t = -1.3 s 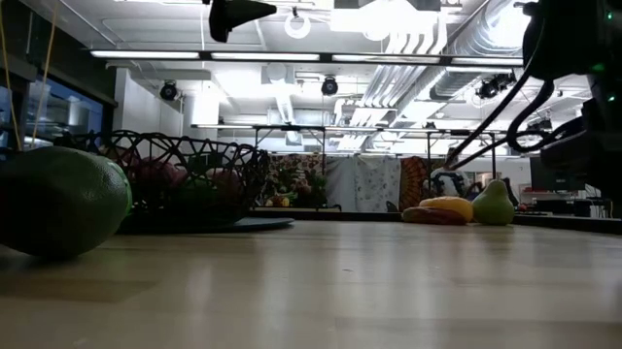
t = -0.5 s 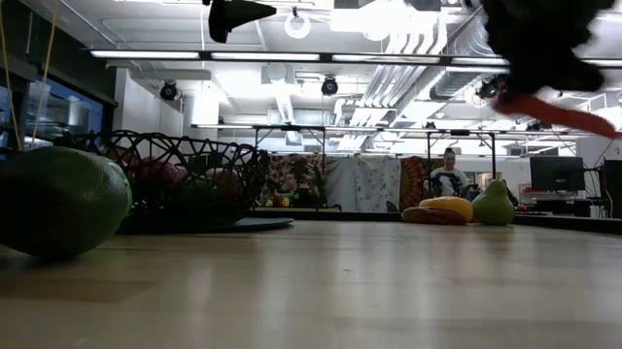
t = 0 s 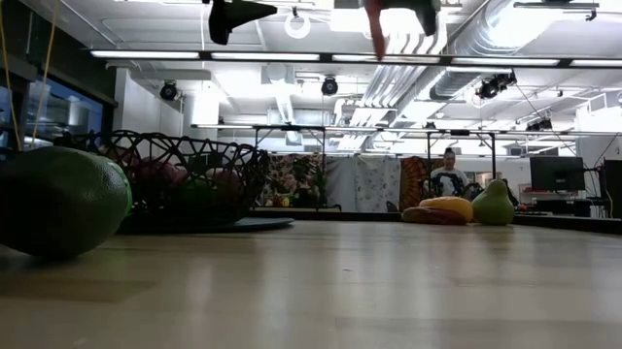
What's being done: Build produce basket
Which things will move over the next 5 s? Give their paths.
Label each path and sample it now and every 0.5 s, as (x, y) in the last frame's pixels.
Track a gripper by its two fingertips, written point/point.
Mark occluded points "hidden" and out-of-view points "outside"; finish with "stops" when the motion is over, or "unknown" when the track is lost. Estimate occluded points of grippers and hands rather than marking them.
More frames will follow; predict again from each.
red chili pepper: (374, 19) (356, 14) (337, 8) (319, 2) (321, 3) (323, 4) (308, 16) (261, 22) (227, 45) (211, 90) (198, 156)
robot's left gripper: (276, 9)/outside (276, 9)/outside (286, 2)/outside (333, 11)/outside (334, 3)/outside outside outside (260, 22)/(262, 17) (230, 47)/(232, 42) (215, 93)/(218, 90) (199, 171)/(203, 171)
robot's right gripper: outside/(365, 5) outside outside outside outside outside outside (381, 0)/(386, 27) (407, 39)/(413, 69) stops

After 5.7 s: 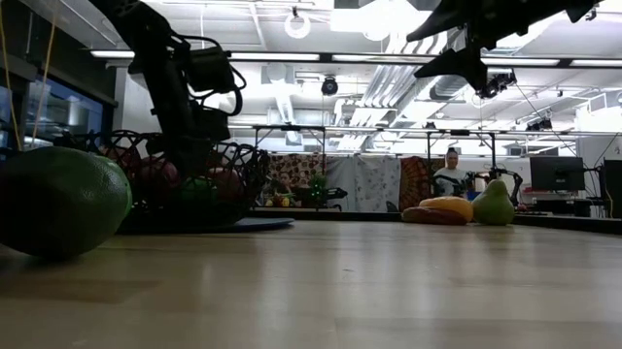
robot's left gripper: (197, 185)/(202, 185) (212, 160)/(227, 157) (250, 56)/(262, 41) (238, 6)/outside (232, 12)/outside stops
robot's right gripper: (407, 43)/(414, 74) (402, 29)/(408, 62) outside/(399, 32) outside/(399, 28) outside/(399, 28) (395, 16)/(404, 45) (433, 147)/(455, 147) (423, 198)/(445, 196) (425, 214)/(446, 209) (424, 217)/(445, 212) (430, 215)/(440, 213)

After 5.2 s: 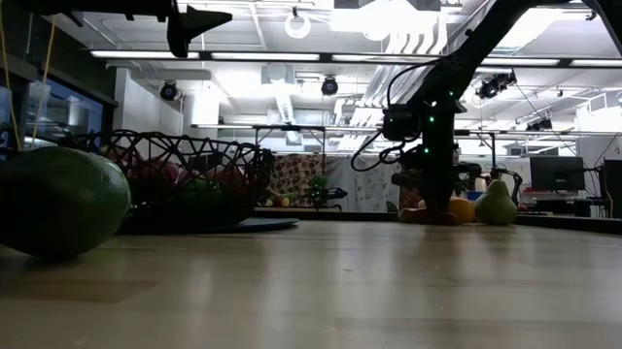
brown sweet potato: (428, 216) (409, 175) (382, 69) (379, 14) (367, 16) (332, 7) (307, 0) (305, 3) (307, 8) (306, 7) (289, 8)
robot's left gripper: (232, 15)/outside (232, 15)/outside (232, 15)/outside (234, 19)/outside (237, 21)/outside (289, 20)/outside outside outside (325, 5)/outside (326, 1)/outside (316, 15)/(318, 6)
robot's right gripper: (432, 215)/(438, 213) (414, 173)/(416, 173) (388, 56)/(388, 59) (387, 9)/(387, 13) (384, 12)/(384, 16) outside outside (314, 2)/(314, 6) (315, 3)/(315, 8) (315, 3)/(315, 8) outside/(338, 22)

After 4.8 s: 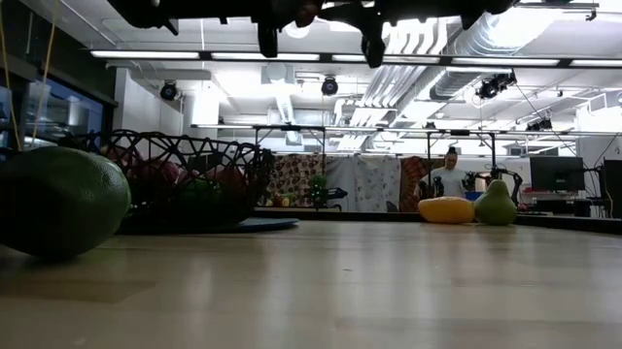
brown sweet potato: (306, 7) (263, 10) (217, 31) (204, 69) (191, 106) (180, 151) (177, 175) hidden hidden hidden hidden
robot's left gripper: outside (282, 7)/outside (236, 27)/(236, 17) (233, 26)/(233, 17) (208, 95)/(213, 92) (189, 165)/(195, 165) (178, 182)/(187, 183) (187, 160)/(202, 161) (229, 55)/(243, 40) (214, 40)/(215, 10) (214, 36)/(214, 6)
robot's right gripper: (318, 2)/(318, 13) (375, 2)/(377, 29) outside/(407, 29) outside/(406, 29) outside/(406, 29) (408, 3)/(406, 34) stops

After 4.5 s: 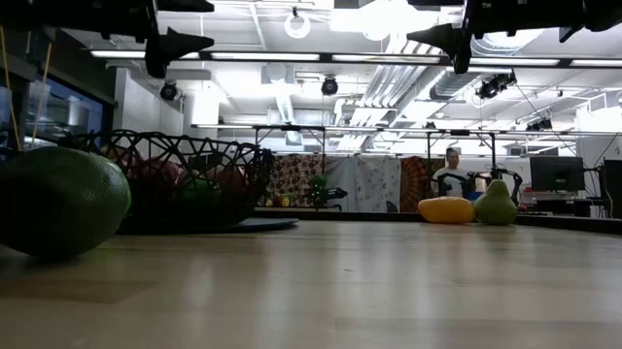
green pear: (496, 205) (496, 205) (496, 205) (496, 205) (496, 205) (496, 205) (496, 205) (488, 191) (445, 125) (398, 61) (381, 43)
robot's left gripper: (214, 40)/(215, 10) (214, 36)/(214, 6) (214, 37)/(214, 7) (214, 37)/(214, 7) (214, 37)/(214, 7) (214, 37)/(214, 7) (214, 37)/(214, 7) (214, 37)/(214, 7) (213, 38)/(215, 7) (230, 20)/outside (247, 19)/outside
robot's right gripper: (408, 4)/(406, 35) (408, 4)/(406, 35) (427, 92)/(448, 100) (482, 164)/(510, 164) (493, 172)/(512, 173) (495, 178)/(509, 179) (501, 178)/(503, 178) (501, 173)/(501, 173) (480, 115)/(480, 115) (421, 33)/(421, 33) (387, 7)/(387, 7)

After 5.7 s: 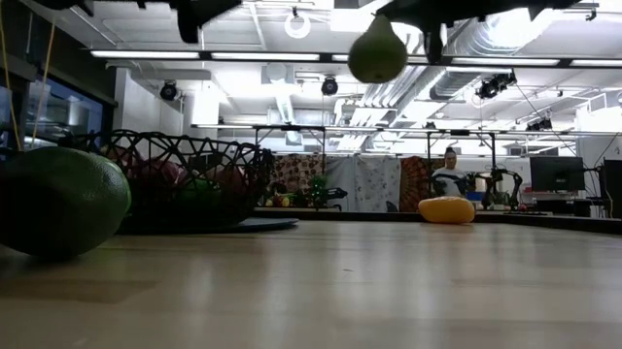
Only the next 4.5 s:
green pear: (377, 52) (289, 50) (234, 106) (191, 150) stops
robot's left gripper: (243, 1)/outside outside outside outside outside outside outside outside stops
robot's right gripper: (376, 15)/(376, 15) (287, 6)/(287, 6) (206, 49)/(206, 49) (241, 70)/(241, 70) (350, 47)/(350, 47) (394, 0)/(394, 0) (393, 4)/(393, 7) (399, 77)/(416, 90) (419, 167)/(443, 165) (429, 203)/(447, 195)

